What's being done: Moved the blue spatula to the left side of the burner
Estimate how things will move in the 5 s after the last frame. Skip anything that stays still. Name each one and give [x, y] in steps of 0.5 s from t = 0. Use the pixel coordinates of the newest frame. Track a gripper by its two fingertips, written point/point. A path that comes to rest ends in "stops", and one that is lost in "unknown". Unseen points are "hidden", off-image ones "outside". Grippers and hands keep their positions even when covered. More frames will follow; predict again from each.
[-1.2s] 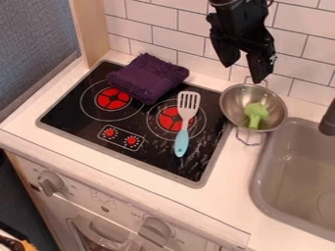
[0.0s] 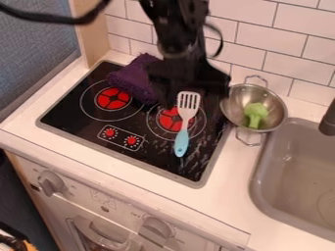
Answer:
spatula with blue handle: [185, 121] [185, 121] [185, 121] [185, 121] [181, 116] [162, 83] [128, 51] [88, 56] [80, 81] [79, 88] [79, 90]
black robot gripper: [167, 106]/[206, 114] [167, 128]/[201, 133] [168, 150]/[196, 152] [172, 149]/[192, 150] [169, 141]/[186, 143] [146, 106]/[163, 109] [109, 73]/[126, 77] [71, 77]/[88, 81] [62, 100]/[78, 104] [55, 103]/[81, 106] [52, 103]/[84, 108]

